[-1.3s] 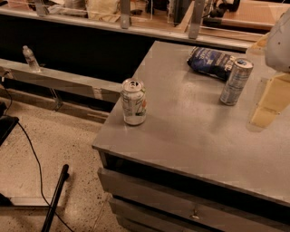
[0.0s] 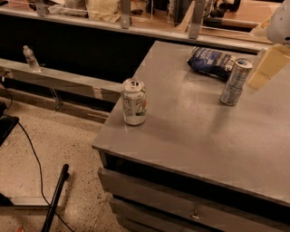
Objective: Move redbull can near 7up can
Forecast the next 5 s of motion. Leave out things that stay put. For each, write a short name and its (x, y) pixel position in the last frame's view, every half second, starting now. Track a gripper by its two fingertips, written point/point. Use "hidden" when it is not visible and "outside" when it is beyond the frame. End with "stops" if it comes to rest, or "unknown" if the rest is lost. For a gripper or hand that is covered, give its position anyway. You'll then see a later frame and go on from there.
slim silver Red Bull can: (236, 82) (236, 82) (236, 82) (236, 82) (234, 80) (232, 79) (217, 76) (196, 72) (176, 77) (171, 84) (166, 91)
robot gripper: (250, 90)/(249, 37) (246, 88)/(247, 42) (241, 86)/(244, 48) (237, 83)/(242, 53) (234, 81)/(238, 58) (232, 79)/(234, 62) (217, 76)/(218, 61) (196, 74)/(195, 57) (176, 81)/(175, 62) (170, 89)/(169, 69) (165, 97)/(163, 77)

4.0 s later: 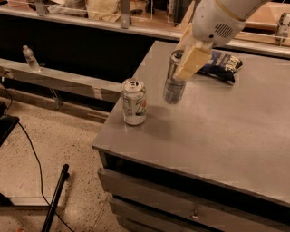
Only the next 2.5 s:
slim silver Red Bull can: (176, 77) (171, 84) (166, 91) (163, 96) stops
robot gripper: (176, 81)/(175, 62) (170, 89)/(169, 69) (165, 97)/(163, 77) (165, 108)/(160, 75) (193, 109)/(179, 58) (211, 103)/(202, 53)

